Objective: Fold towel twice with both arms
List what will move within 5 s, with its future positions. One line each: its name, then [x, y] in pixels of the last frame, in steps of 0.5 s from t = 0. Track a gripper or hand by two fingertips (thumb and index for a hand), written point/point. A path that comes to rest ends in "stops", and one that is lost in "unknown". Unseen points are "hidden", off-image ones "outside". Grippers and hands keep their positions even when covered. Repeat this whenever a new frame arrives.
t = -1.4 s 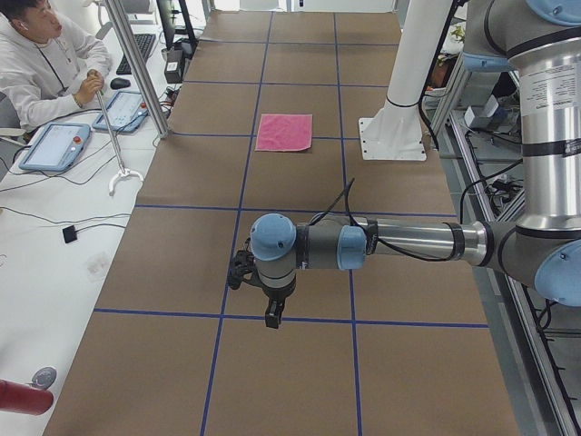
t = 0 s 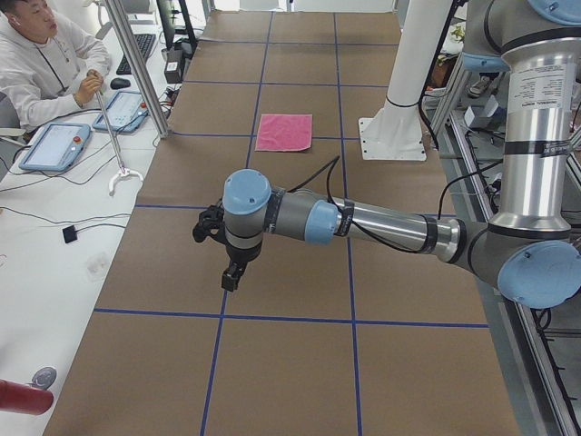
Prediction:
robot's left gripper: [234, 286]/[250, 257] [213, 265]/[234, 239] [228, 233]/[243, 209] [261, 193]/[264, 169] [283, 160]/[281, 138] [284, 159]/[282, 137] [287, 158]/[285, 136] [304, 146]/[300, 125] [308, 150]/[302, 131] [306, 150]/[301, 136] [305, 149]/[301, 140]
robot's right gripper: [291, 4]/outside [284, 7]/[282, 2] [280, 26]/[281, 21] [282, 48]/[288, 46] [288, 69]/[295, 69] [288, 69]/[296, 69] [289, 75]/[297, 75] [292, 91]/[301, 94] stops

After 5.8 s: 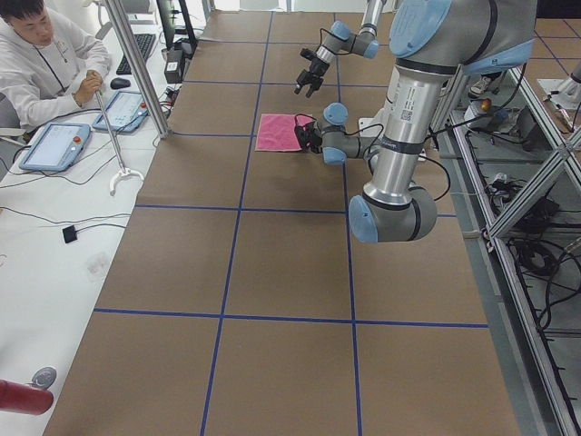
hand on the left: [93, 77]/[102, 83] [93, 77]/[102, 83] [93, 78]/[102, 83] [93, 78]/[103, 83] [92, 76]/[101, 81] [90, 75]/[99, 79] [72, 62]/[75, 62] [28, 34]/[18, 24] [29, 34]/[19, 25] [31, 35]/[21, 26] [32, 38]/[23, 28]
robot's left gripper: [308, 147]/[307, 143] [307, 145]/[307, 144] [307, 144]/[307, 144] [306, 145]/[306, 144] [306, 145]/[306, 144] [306, 144]/[306, 144] [307, 136]/[306, 136] [312, 127]/[312, 126] [311, 131]/[311, 131] [299, 134]/[299, 133] [291, 134]/[291, 134]
robot's right gripper: [296, 94]/[306, 97] [297, 96]/[308, 99] [303, 108]/[311, 109] [304, 115]/[311, 116] [305, 116]/[311, 116] [307, 116]/[307, 116] [308, 108]/[308, 108] [315, 97]/[315, 97] [308, 99]/[308, 99] [293, 102]/[293, 102] [289, 103]/[289, 103]

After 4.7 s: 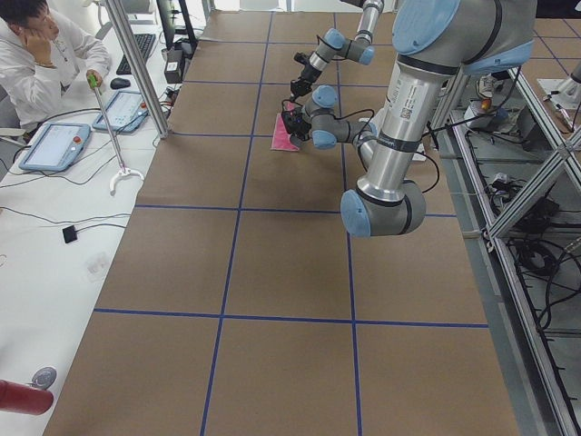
hand on the left: [32, 35]/[22, 26] [33, 40]/[24, 31] [33, 40]/[25, 31] [33, 40]/[25, 32] [33, 40]/[26, 32] [34, 41]/[27, 32] [35, 41]/[27, 32] [35, 41]/[27, 32] [35, 40]/[27, 32] [36, 40]/[28, 31] [40, 40]/[35, 30]
robot's left gripper: [294, 134]/[294, 134] [290, 135]/[290, 134] [288, 135]/[288, 135] [285, 137]/[285, 137] [281, 139]/[281, 139] [278, 146]/[275, 137] [278, 148]/[273, 130] [284, 148]/[280, 129] [291, 149]/[286, 131] [296, 150]/[291, 134] [296, 151]/[292, 137]
robot's right gripper: [290, 102]/[290, 102] [288, 104]/[288, 104] [285, 103]/[285, 103] [283, 106]/[284, 106] [283, 107]/[283, 107] [276, 104]/[281, 105] [269, 97]/[280, 99] [268, 89]/[277, 84] [268, 72]/[272, 63] [268, 68]/[271, 59] [268, 68]/[271, 58]

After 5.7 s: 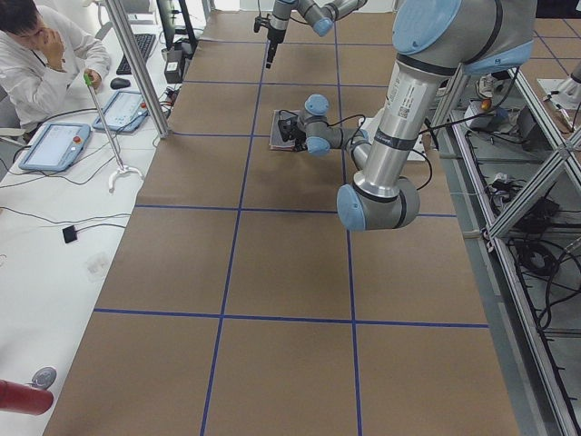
pink and gray towel: [285, 130] [285, 130] [285, 130] [285, 130] [283, 141] [284, 142] [285, 142] [286, 138] [287, 135] stops
hand on the left: [45, 39]/[45, 28] [45, 39]/[46, 29] [45, 39]/[46, 29] [45, 38]/[45, 28] [45, 38]/[43, 27] [46, 39]/[46, 28] [47, 39]/[49, 29] [36, 38]/[36, 27] [26, 37]/[22, 25] [15, 36]/[8, 23] [14, 38]/[6, 26]
robot's left gripper: [295, 149]/[292, 140] [295, 151]/[292, 143] [295, 150]/[293, 144] [294, 147]/[293, 145] [291, 151]/[291, 151] [287, 153]/[287, 153] [291, 138]/[291, 138] [291, 125]/[291, 124] [292, 118]/[292, 118] [295, 117]/[295, 117] [296, 118]/[295, 110]

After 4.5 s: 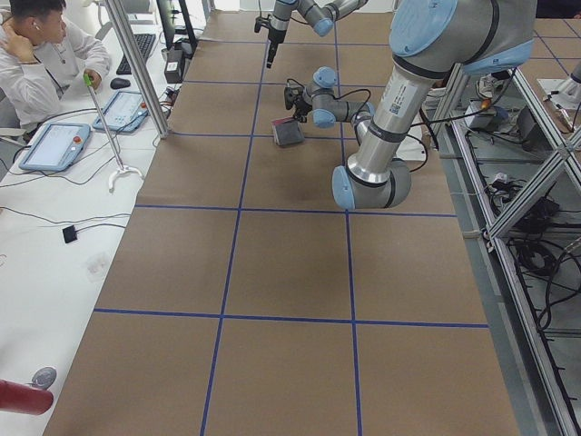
hand on the left: [15, 36]/[8, 23] [14, 38]/[6, 26] [14, 39]/[5, 30] [16, 41]/[8, 34] stops
robot's left gripper: [294, 117]/[294, 117] [296, 118]/[295, 110] [295, 120]/[293, 101] [287, 133]/[289, 116] [272, 167]/[280, 150] [251, 208]/[265, 188] [243, 258]/[260, 234] [249, 312]/[263, 281] [267, 334]/[276, 299] [268, 321]/[272, 287] [270, 322]/[274, 288]
robot's right gripper: [269, 68]/[271, 58] [269, 68]/[271, 58] [268, 67]/[271, 58] [268, 56]/[270, 46] [277, 30]/[276, 20] [294, 12]/[291, 3] [303, 8]/outside stops

